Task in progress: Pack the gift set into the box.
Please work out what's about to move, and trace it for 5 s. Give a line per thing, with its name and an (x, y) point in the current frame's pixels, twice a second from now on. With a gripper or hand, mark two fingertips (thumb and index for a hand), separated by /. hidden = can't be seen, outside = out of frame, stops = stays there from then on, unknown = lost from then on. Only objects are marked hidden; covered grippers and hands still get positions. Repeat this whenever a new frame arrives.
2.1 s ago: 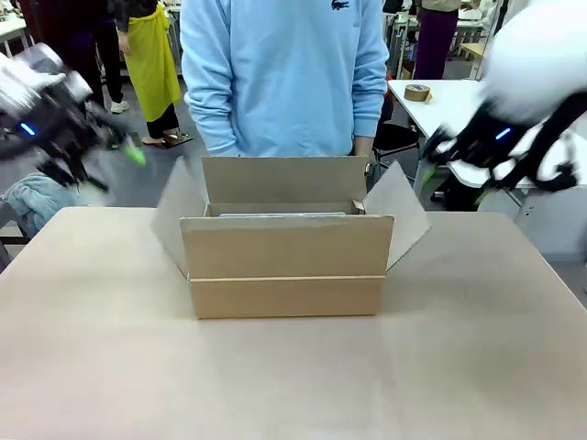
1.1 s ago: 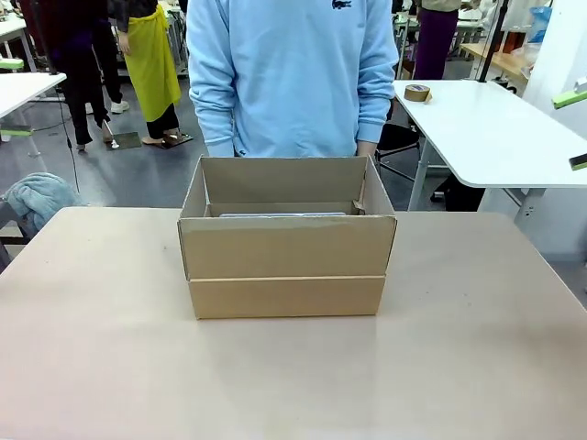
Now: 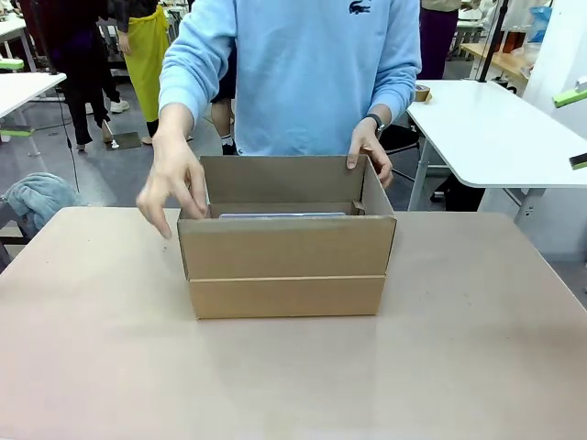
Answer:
brown cardboard box: (287, 240) (287, 244) (287, 249) (287, 263) (286, 267) (291, 276) stops
hand on the left: (204, 212)/(199, 218) (231, 259)/(216, 276) (223, 259)/(210, 274) (194, 251)/(189, 274) (223, 240)/(204, 276) (248, 219)/(214, 243) (267, 210)/(227, 224) (268, 211)/(227, 233) stops
hand on the right: (350, 167)/(381, 179) (344, 138)/(336, 203) (360, 168)/(340, 208) (336, 216)/(366, 220) (324, 220)/(347, 218) (334, 248)/(357, 257) (339, 253)/(362, 273) (329, 221)/(355, 243) (327, 214)/(353, 236) stops
robot's left gripper: (18, 66)/(31, 129) (18, 66)/(31, 129) (18, 66)/(31, 129) (18, 66)/(31, 129) (18, 66)/(31, 129) (18, 66)/(31, 129) (18, 66)/(31, 129) (23, 68)/(35, 130) (181, 168)/(184, 195) (188, 182)/(194, 201) (188, 182)/(194, 201)
robot's right gripper: (569, 163)/(553, 105) (569, 163)/(553, 105) (569, 163)/(553, 105) (569, 164)/(553, 105) (569, 164)/(553, 105) (569, 164)/(553, 105) (569, 164)/(554, 105) (566, 165)/(549, 108) (410, 220)/(386, 198) (362, 224)/(357, 239) (359, 214)/(348, 229)

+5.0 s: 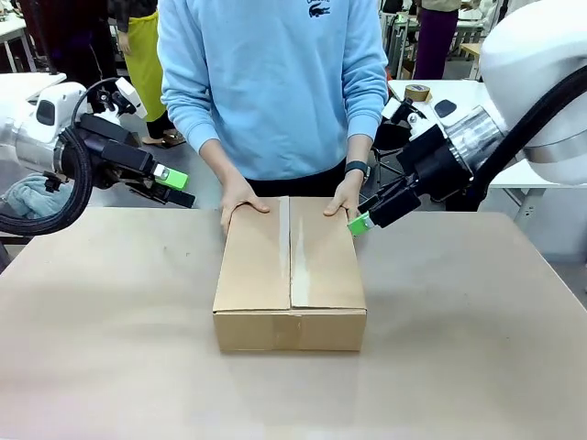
hand on the left: (269, 211)/(227, 235) (269, 211)/(227, 235) (269, 211)/(227, 235) (269, 211)/(227, 233) (269, 211)/(226, 232) (269, 211)/(226, 231) (268, 207)/(229, 225) (276, 194)/(257, 202) (321, 191)/(311, 201) (352, 157)/(346, 167) (383, 122)/(380, 134)
hand on the right: (327, 213)/(353, 233) (327, 213)/(353, 234) (327, 211)/(352, 232) (327, 212)/(352, 232) (327, 213)/(352, 231) (327, 213)/(352, 231) (328, 209)/(351, 226) (338, 187)/(355, 201) (367, 159)/(379, 165) (383, 129)/(397, 133) (400, 99)/(415, 101)
robot's left gripper: (188, 182)/(194, 201) (188, 186)/(195, 203) (203, 212)/(212, 212) (244, 275)/(252, 238) (251, 288)/(260, 254) (252, 280)/(259, 251) stops
robot's right gripper: (359, 214)/(348, 229) (320, 189)/(323, 220) (313, 217)/(317, 248) (317, 220)/(318, 244) (316, 235)/(317, 258) (322, 242)/(324, 268) stops

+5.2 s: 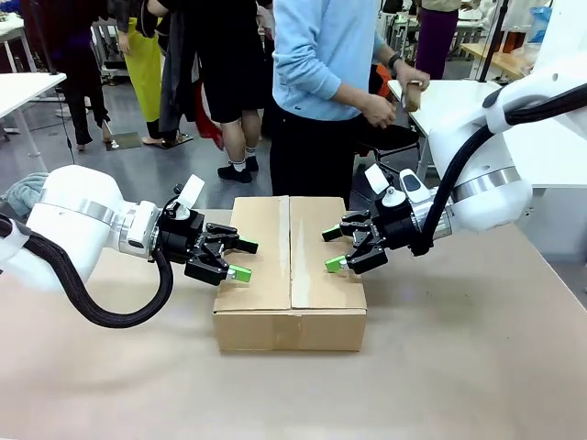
roll of brown packing tape: (412, 96) (346, 137) (315, 143) (301, 147) (297, 159) (294, 167) (294, 166) (294, 165) (294, 166) (293, 167) (295, 178)
hand on the left: (395, 108)/(393, 121) (348, 119)/(344, 145) (302, 139)/(301, 148) (286, 181)/(283, 192) (287, 275)/(278, 284) (286, 334)/(274, 346) (303, 326)/(288, 340) (327, 304)/(304, 328) (328, 264)/(305, 310) (329, 223)/(303, 267) (331, 199)/(304, 237)
hand on the right: (406, 87)/(423, 88) (341, 117)/(353, 139) (314, 113)/(326, 140) (300, 123)/(310, 140) (296, 145)/(290, 156) (293, 158)/(278, 165) (293, 159)/(277, 165) (293, 159)/(277, 165) (291, 159)/(276, 165) (291, 157)/(279, 165) (298, 168)/(285, 177)

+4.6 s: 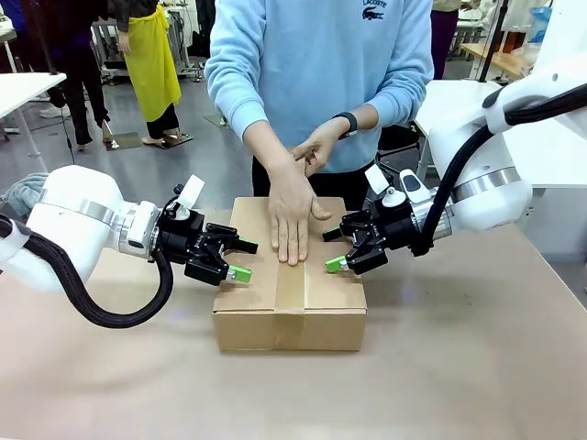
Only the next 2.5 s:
roll of brown packing tape: (293, 167) (295, 181) (297, 192) hidden hidden hidden
hand on the left: (329, 216)/(303, 259) (331, 194)/(305, 231) (323, 176)/(304, 206) (316, 197)/(304, 208) (288, 198)/(277, 211) outside
hand on the right: (292, 156)/(280, 165) (300, 170)/(286, 181) (306, 184)/(295, 193) (339, 195)/(350, 208) (345, 200)/(355, 209) (351, 207)/(363, 213)
robot's left gripper: (252, 279)/(259, 251) (252, 279)/(259, 251) (252, 279)/(259, 251) (253, 279)/(259, 251) (253, 279)/(259, 251) (183, 227)/(206, 196)
robot's right gripper: (322, 240)/(324, 266) (322, 241)/(324, 266) (322, 241)/(324, 266) (322, 240)/(324, 266) (321, 240)/(324, 266) (375, 186)/(387, 216)

